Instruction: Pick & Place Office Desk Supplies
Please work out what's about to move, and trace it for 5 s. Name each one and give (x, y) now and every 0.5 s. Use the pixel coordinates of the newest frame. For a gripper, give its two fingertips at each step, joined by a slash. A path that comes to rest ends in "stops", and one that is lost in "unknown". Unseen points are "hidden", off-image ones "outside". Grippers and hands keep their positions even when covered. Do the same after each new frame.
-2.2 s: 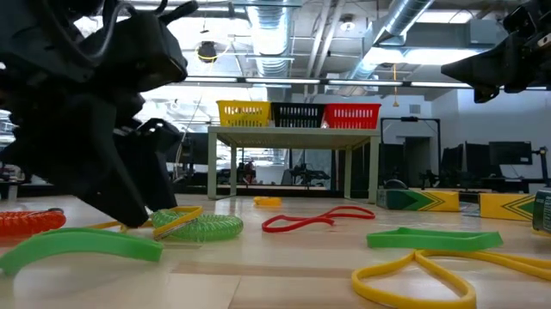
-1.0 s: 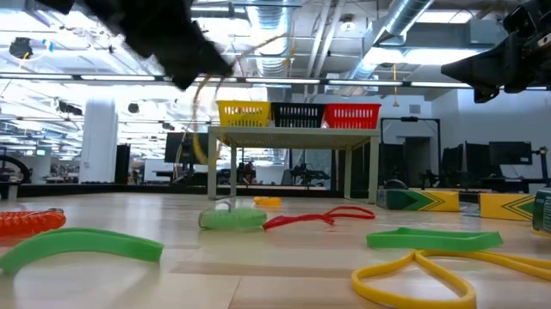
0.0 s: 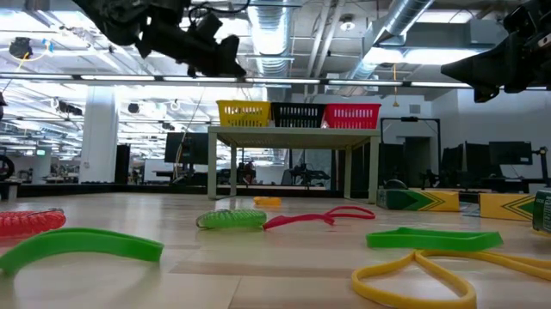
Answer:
thin yellow rubber band: (243, 90) (246, 100) (242, 105) (239, 109) (239, 109) hidden hidden hidden hidden hidden hidden
red rubber band: (319, 217) (319, 217) (319, 217) (319, 217) (319, 217) (319, 217) (319, 217) (319, 217) (319, 217) (325, 211) (331, 204)
robot's left gripper: (245, 72)/(246, 72) (246, 81)/(252, 79) (227, 85)/(239, 82) (246, 69)/(253, 59) (284, 38)/(287, 13) (313, 144)/(326, 138) (326, 180)/(342, 183) (334, 174)/(352, 169) (349, 207)/(370, 209) (343, 223)/(354, 225) (349, 217)/(349, 217)

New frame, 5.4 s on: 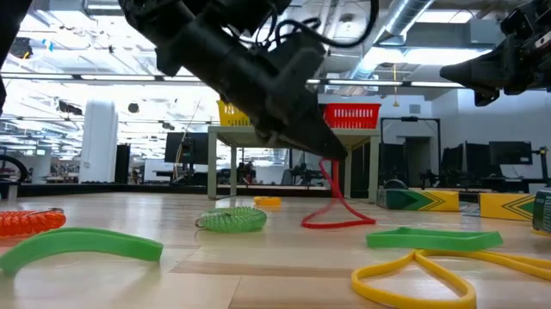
red rubber band: (337, 198) (316, 140) (296, 81) (268, 47) (245, 79) (244, 95) hidden hidden hidden hidden hidden
robot's left gripper: (341, 156)/(342, 155) (332, 137)/(333, 137) (326, 49)/(326, 49) (281, 5)/(281, 5) (253, 49)/(253, 49) (246, 73)/(248, 73) (247, 73)/(259, 72) (273, 49)/(271, 30) outside (152, 17)/(152, 17) (148, 32)/(148, 32)
robot's right gripper: (440, 75)/(440, 75) (440, 75)/(440, 75) (440, 75)/(440, 75) (440, 75)/(440, 75) (440, 75)/(440, 75) (439, 77)/(438, 77) (438, 78)/(438, 78) (438, 78)/(438, 78) (430, 97)/(430, 100) (430, 166)/(428, 166) (504, 177)/(487, 178)

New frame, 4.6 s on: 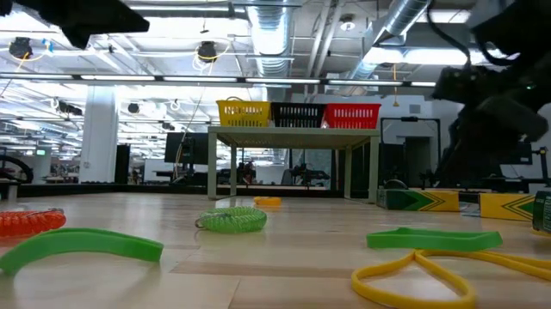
thin yellow rubber band: hidden hidden hidden hidden hidden (486, 189) (408, 150) (331, 111) (300, 93) (300, 90) (294, 89)
dark green and yellow box: (543, 212) (543, 212) (543, 212) (543, 212) (542, 212) (541, 211) (532, 216) (523, 220) stops
robot's left gripper: (150, 24)/(150, 24) (148, 32)/(148, 32) (148, 33)/(148, 32) (148, 33)/(148, 33) (148, 33)/(148, 33) (148, 32)/(148, 32) (150, 27)/(150, 24) (191, 35)/(195, 13) (270, 40)/(275, 14) (301, 57)/(309, 39) (304, 58)/(304, 58)
robot's right gripper: (439, 180)/(435, 178) (536, 183)/(515, 185) outside outside (525, 212)/(525, 212) (428, 152)/(428, 152) (358, 92)/(358, 92) (309, 48)/(309, 48) (298, 32)/(298, 32) (298, 28)/(298, 28) (299, 7)/(299, 8)

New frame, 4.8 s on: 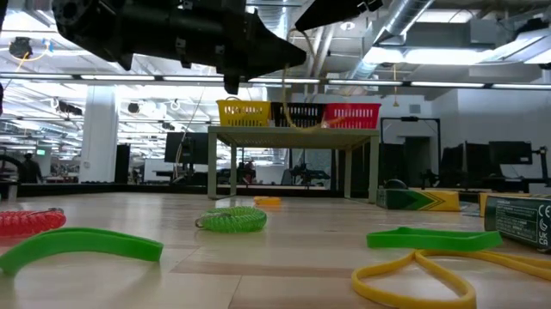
thin yellow rubber band: (301, 89) (282, 88) (226, 49) (241, 84) (244, 102) hidden hidden hidden hidden hidden hidden
robot's left gripper: (304, 57)/(305, 56) (296, 41)/(296, 41) (241, 0)/(241, 0) (247, 55)/(247, 55) (250, 87)/(255, 86) (239, 73)/(247, 66) (223, 18)/outside (103, 31)/outside outside outside outside
robot's right gripper: (298, 28)/(298, 28) outside outside/(375, 3) (386, 50)/(385, 57) (392, 59)/(391, 66) (391, 60)/(390, 67) (392, 61)/(391, 69) (395, 62)/(393, 70) (398, 72)/(396, 80) stops

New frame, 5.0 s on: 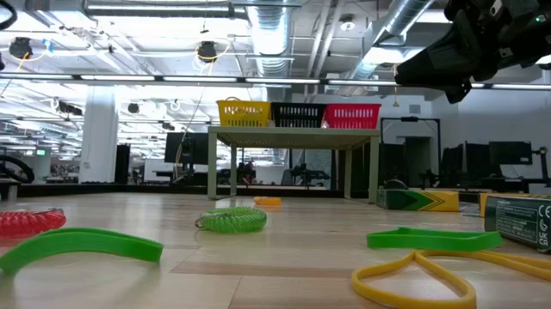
purple wristband: hidden hidden (98, 104) hidden hidden hidden hidden hidden hidden hidden (304, 88)
robot's left gripper: outside outside (156, 66)/(156, 65) outside outside outside outside outside outside outside outside
robot's right gripper: (398, 72)/(396, 79) (398, 71)/(396, 79) (391, 60)/(389, 76) (386, 8)/(377, 34) outside/(363, 9) outside outside outside (331, 5)/(332, 6) (321, 48)/(321, 48) (301, 96)/(301, 96)

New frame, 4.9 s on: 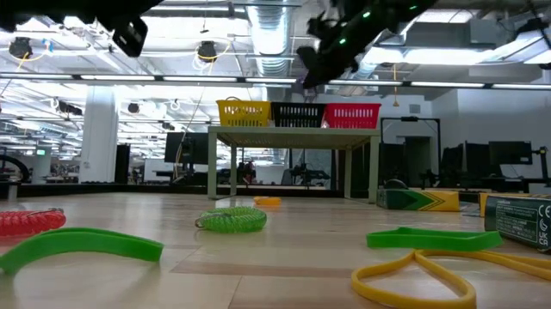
orange wristband: (268, 201) (268, 201) (268, 201) (268, 201) (268, 201) (268, 201) (268, 201) (268, 201) (273, 201) (280, 201) (287, 201)
robot's left gripper: outside (160, 1)/outside (160, 1)/outside (160, 1)/outside (161, 2)/outside (164, 7)/outside stops
robot's right gripper: (302, 88)/(302, 88) (293, 117)/(294, 117) (291, 117)/(298, 115) (318, 33)/(323, 41) (391, 25)/(390, 41) (343, 123)/(349, 129) (266, 164)/(278, 162) (249, 201)/(263, 195) (255, 204)/(260, 202) (258, 186)/(258, 186) (278, 178)/(280, 175)

